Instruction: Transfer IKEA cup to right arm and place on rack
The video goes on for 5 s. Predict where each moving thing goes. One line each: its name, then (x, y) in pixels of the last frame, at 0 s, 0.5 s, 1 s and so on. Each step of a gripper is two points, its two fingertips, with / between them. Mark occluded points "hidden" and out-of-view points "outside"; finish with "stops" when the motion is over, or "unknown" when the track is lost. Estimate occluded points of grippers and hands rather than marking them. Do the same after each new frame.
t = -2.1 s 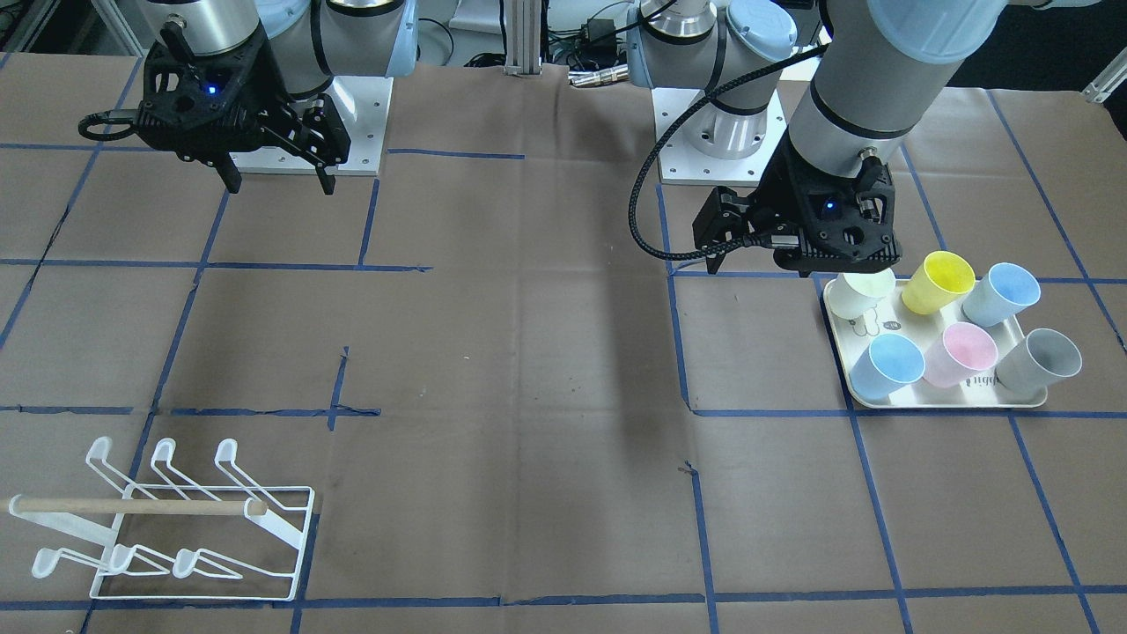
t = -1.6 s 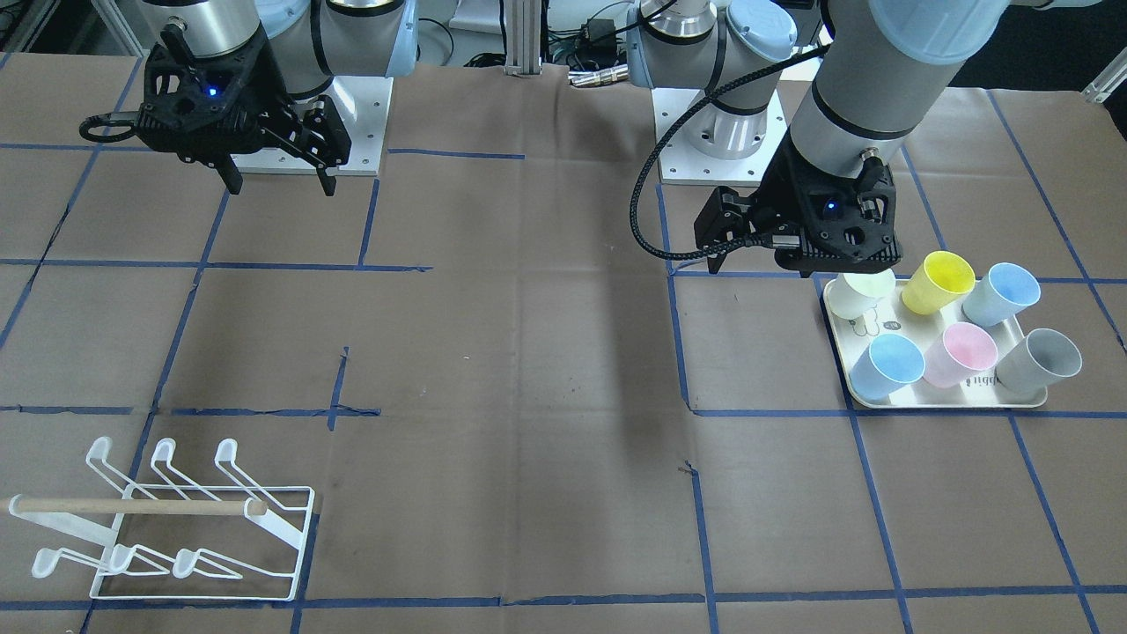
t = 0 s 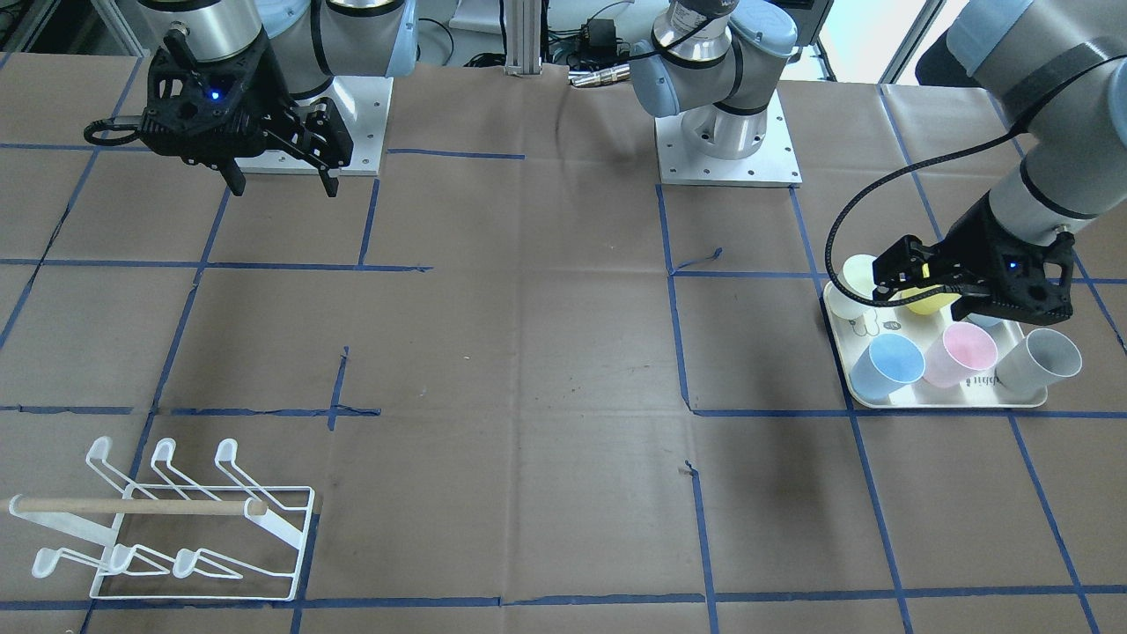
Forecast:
light blue cup: (886, 366) (886, 366) (886, 366) (886, 366) (886, 366) (905, 364) (948, 357) (971, 360) (892, 408) (813, 455) (747, 452)
robot's left gripper: (948, 313)/(877, 300) (906, 331)/(842, 324) (900, 346)/(838, 343) (885, 358)/(827, 354) (883, 361)/(832, 358) (861, 361)/(858, 361) (906, 336)/(904, 336) (952, 343)/(949, 342) (889, 423)/(887, 422) (801, 457)/(799, 455) (664, 410)/(662, 408)
robot's right gripper: (332, 194)/(248, 193) (332, 194)/(248, 193) (333, 194)/(248, 193) (333, 194)/(249, 193) (333, 194)/(248, 193) (332, 195)/(248, 194) (333, 195)/(248, 195) (382, 219)/(301, 232) (443, 276)/(372, 302) (478, 321)/(430, 345) (464, 303)/(452, 328)

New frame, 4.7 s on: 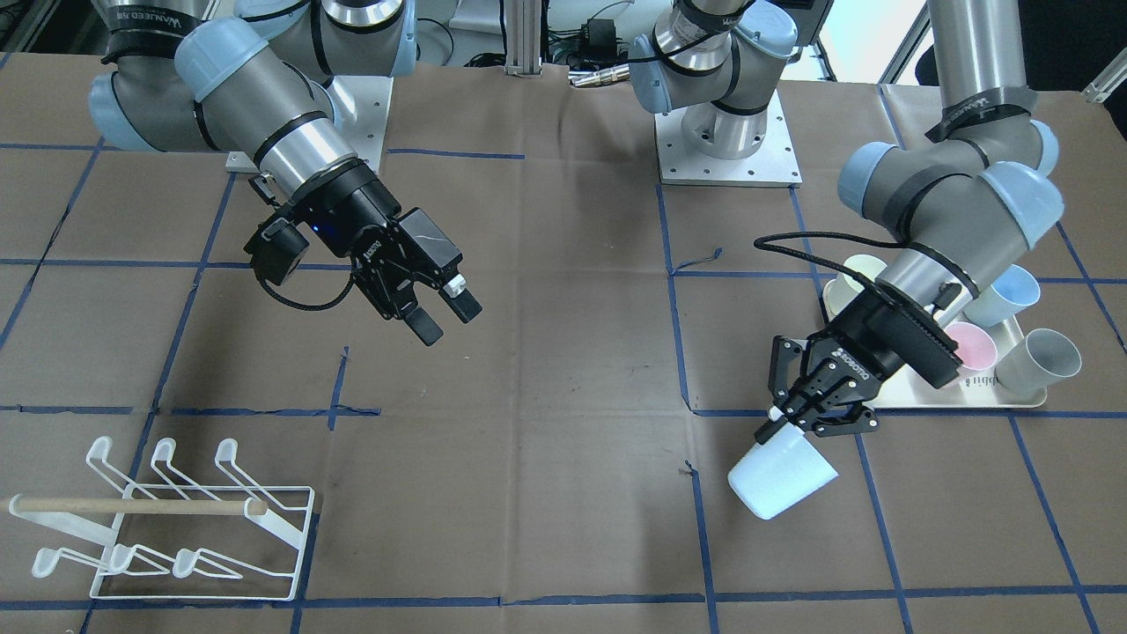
light blue cup: (782, 474) (725, 438) (668, 402) (620, 373) (617, 379) (614, 382) (609, 382) (608, 382) (608, 381) (608, 381) (587, 392)
robot's left gripper: (758, 444)/(756, 442) (612, 384)/(610, 381) (583, 340)/(582, 337) (607, 342)/(606, 340) (608, 350)/(607, 348) (597, 353)/(596, 351) stops
robot's right gripper: (473, 319)/(439, 340) (461, 293)/(461, 324) (474, 299)/(481, 328) (473, 351)/(479, 362) (472, 372)/(479, 382) (537, 383)/(534, 390) (578, 376)/(570, 385) (590, 393)/(580, 400) (601, 390)/(591, 397) stops

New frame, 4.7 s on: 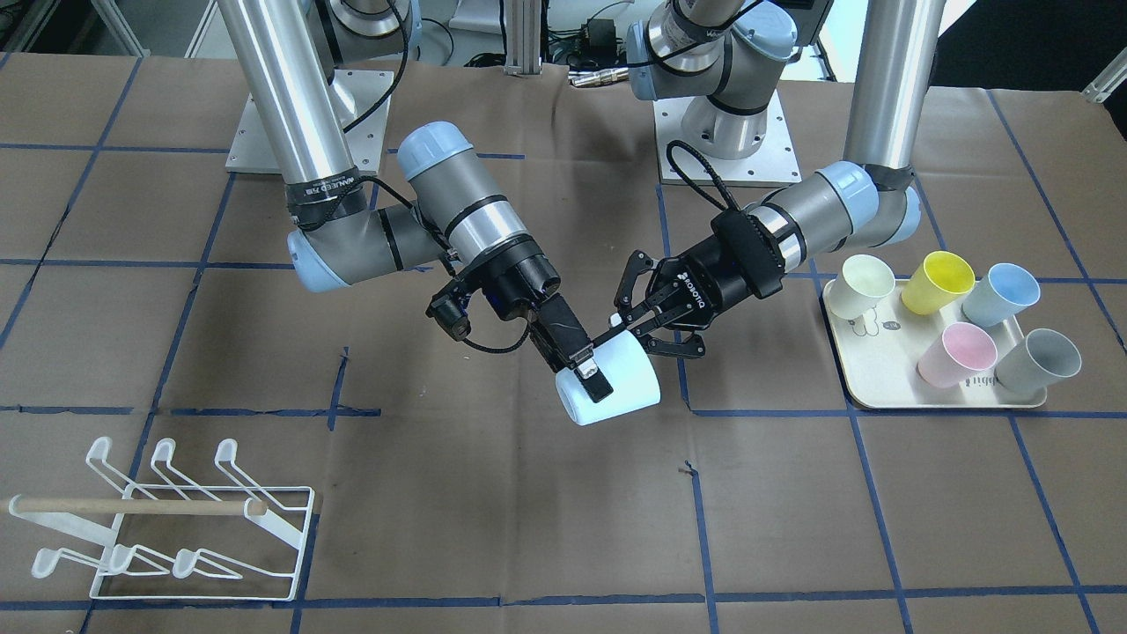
light blue cup: (608, 380) (573, 400) (538, 419) (483, 445) (315, 507) (213, 520) (170, 532) (168, 545) (166, 557) (172, 565) (187, 570)
robot's left gripper: (594, 349)/(592, 346) (611, 367)/(588, 331) (666, 384)/(616, 314) (744, 387)/(687, 325) (790, 433)/(725, 385) (791, 416)/(715, 400) (793, 330)/(718, 333) (820, 245)/(742, 254) (822, 236)/(745, 245) (841, 238)/(769, 240) (903, 228)/(838, 225)
robot's right gripper: (603, 398)/(596, 403) (605, 397)/(598, 403) (580, 412)/(573, 419) (486, 460)/(471, 470) (328, 517)/(285, 525) (210, 535)/(142, 534) (166, 552)/(97, 546) (155, 579)/(88, 572) (172, 582)/(107, 575) (185, 581)/(122, 574) (201, 574)/(116, 565)

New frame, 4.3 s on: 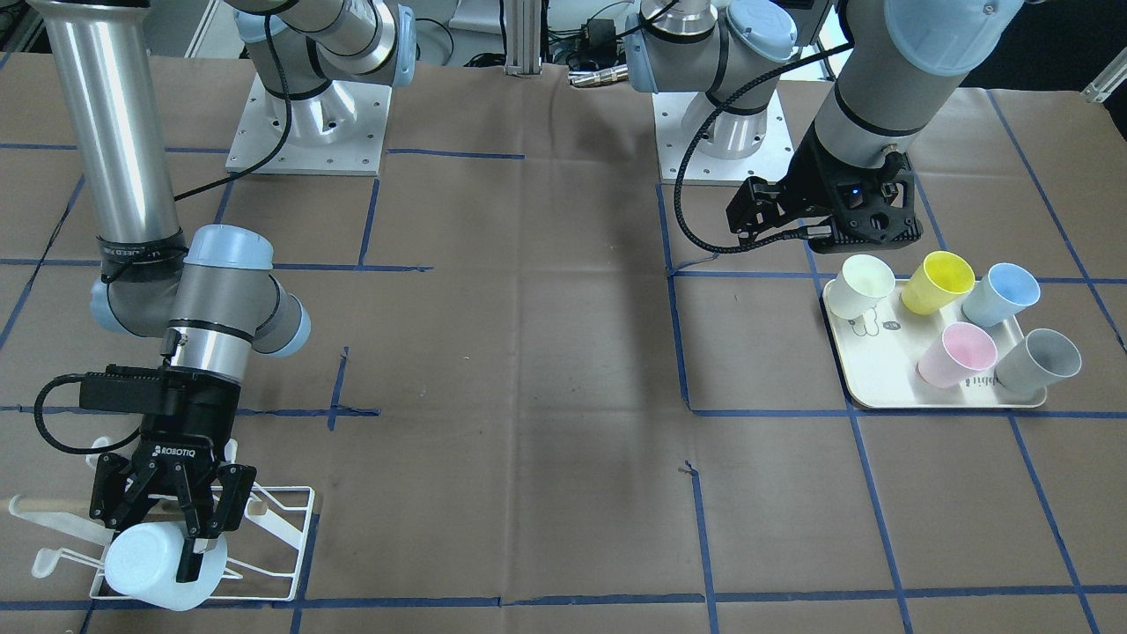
light blue cup: (166, 564) (180, 568) (194, 572) stops
white cup: (859, 287) (859, 287) (859, 287) (859, 287) (859, 287) (859, 287) (859, 287) (877, 280) (915, 264) (935, 300) (935, 397)
robot's left gripper: (823, 240)/(748, 245) (877, 233)/(809, 232) (919, 221)/(856, 217) (905, 235)/(844, 232) (876, 257)/(820, 256) (867, 276)/(813, 274) (860, 284)/(810, 282) (843, 284)/(829, 283) (873, 266)/(871, 266) (938, 250)/(935, 249) (938, 357)/(936, 356)
robot's right gripper: (180, 582)/(116, 575) (189, 581)/(124, 574) (197, 573)/(110, 564) (185, 553)/(88, 547) (308, 467)/(192, 495) (386, 425)/(278, 475) (417, 403)/(362, 461) (453, 399)/(418, 449) (478, 415)/(460, 450) (518, 431)/(497, 449) (538, 421)/(514, 441)

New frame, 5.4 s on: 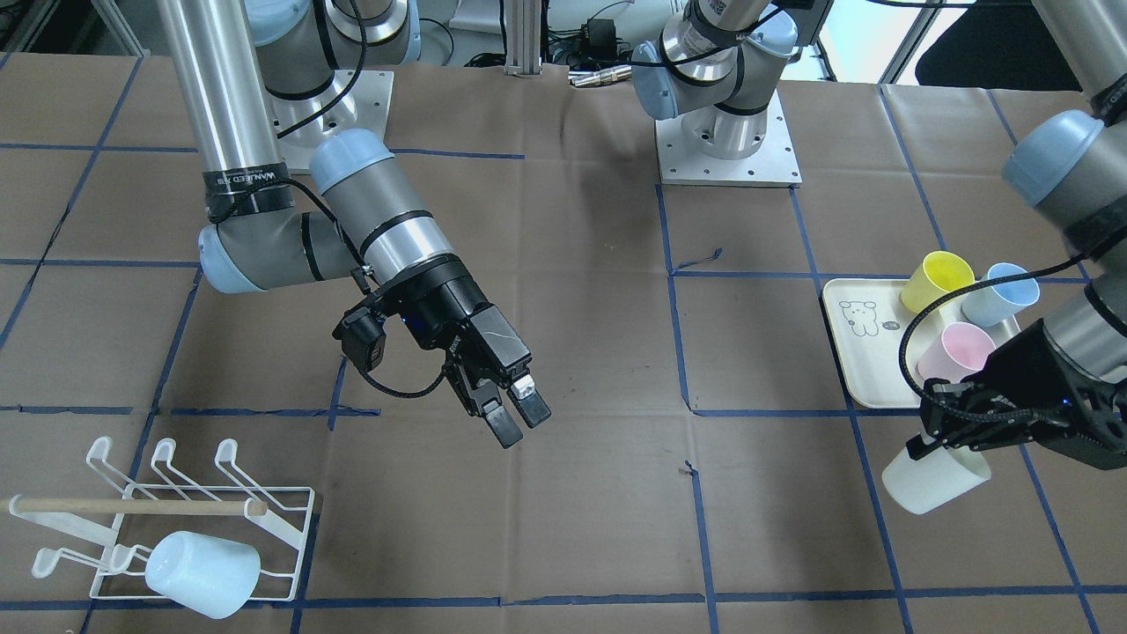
white cup: (935, 475) (853, 482) (771, 488) (728, 463) (686, 438) (646, 417) (624, 415) (611, 413) stops
robot's left gripper: (913, 453)/(910, 452) (858, 496)/(856, 495) (751, 459)/(748, 456) (637, 386)/(634, 384) (628, 376)/(626, 374) (632, 390)/(630, 388) (608, 388)/(606, 385) (596, 385)/(594, 382) stops
robot's right gripper: (539, 423)/(516, 442) (536, 425)/(513, 443) (535, 417)/(519, 430) (531, 411)/(526, 421) (502, 423)/(505, 433) (533, 420)/(534, 428) (563, 420)/(560, 421) (581, 417)/(580, 417) (587, 423)/(585, 422) (597, 430)/(593, 428) (603, 430)/(599, 428)

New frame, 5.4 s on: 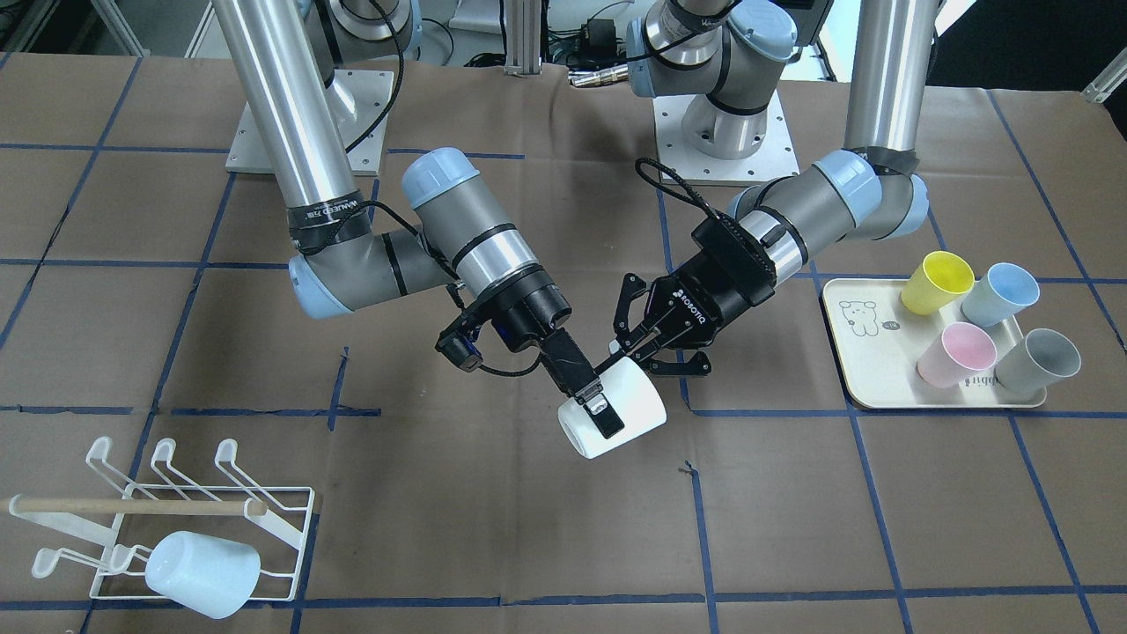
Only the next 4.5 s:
white cup: (611, 409) (613, 409) (597, 417) (580, 426) (497, 464) (355, 512) (207, 540) (82, 554) (27, 565) (18, 573)
robot's left gripper: (596, 379)/(594, 377) (596, 378)/(594, 375) (610, 387)/(588, 359) (685, 393)/(626, 329) (763, 367)/(696, 313) (810, 376)/(738, 337) (804, 366)/(725, 351) (809, 292)/(725, 292) (813, 248)/(730, 249) (809, 244)/(727, 244)
robot's right gripper: (613, 431)/(607, 429) (618, 433)/(613, 432) (617, 433)/(612, 432) (605, 439)/(601, 438) (506, 490)/(499, 493) (382, 536)/(341, 547) (232, 562)/(159, 571) (66, 577)/outside (35, 591)/outside (18, 599)/outside

